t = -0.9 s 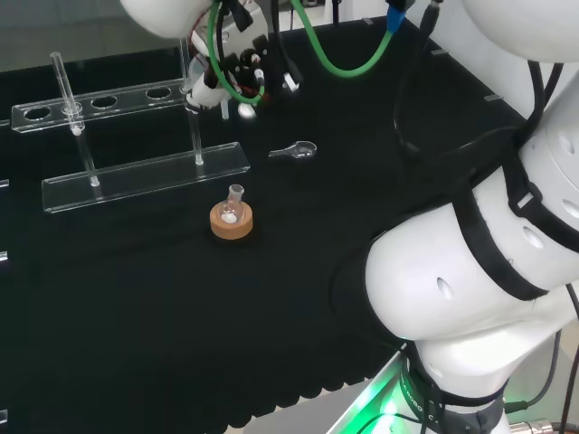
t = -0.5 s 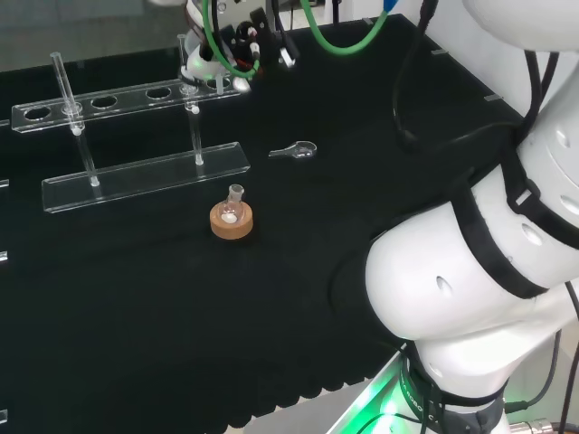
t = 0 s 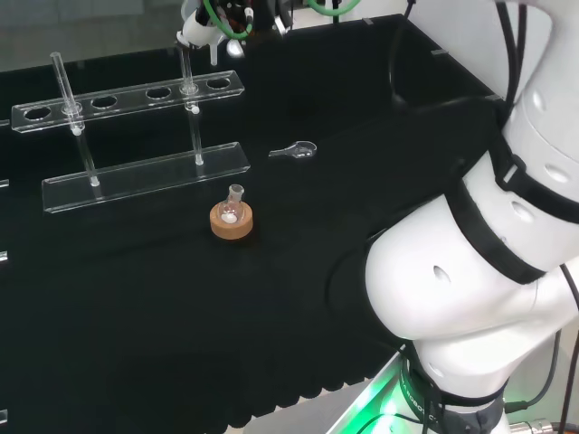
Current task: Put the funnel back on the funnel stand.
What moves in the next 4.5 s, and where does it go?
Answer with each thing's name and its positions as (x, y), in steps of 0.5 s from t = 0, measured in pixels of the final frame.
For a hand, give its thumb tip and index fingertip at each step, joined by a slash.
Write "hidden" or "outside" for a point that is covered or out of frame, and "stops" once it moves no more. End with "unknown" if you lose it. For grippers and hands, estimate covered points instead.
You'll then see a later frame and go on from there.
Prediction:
translucent plastic funnel: (211, 31) (214, 25) (210, 32) (216, 42) (217, 53) (216, 63) (217, 78) stops
robot hand: (183, 42)/(234, 50) (186, 33)/(235, 37) (185, 38)/(230, 39) (192, 48)/(234, 46) (193, 58)/(235, 55) (191, 71)/(232, 63) (186, 79)/(238, 62) (188, 82)/(245, 67) (194, 65)/(260, 58) (198, 55)/(269, 52)

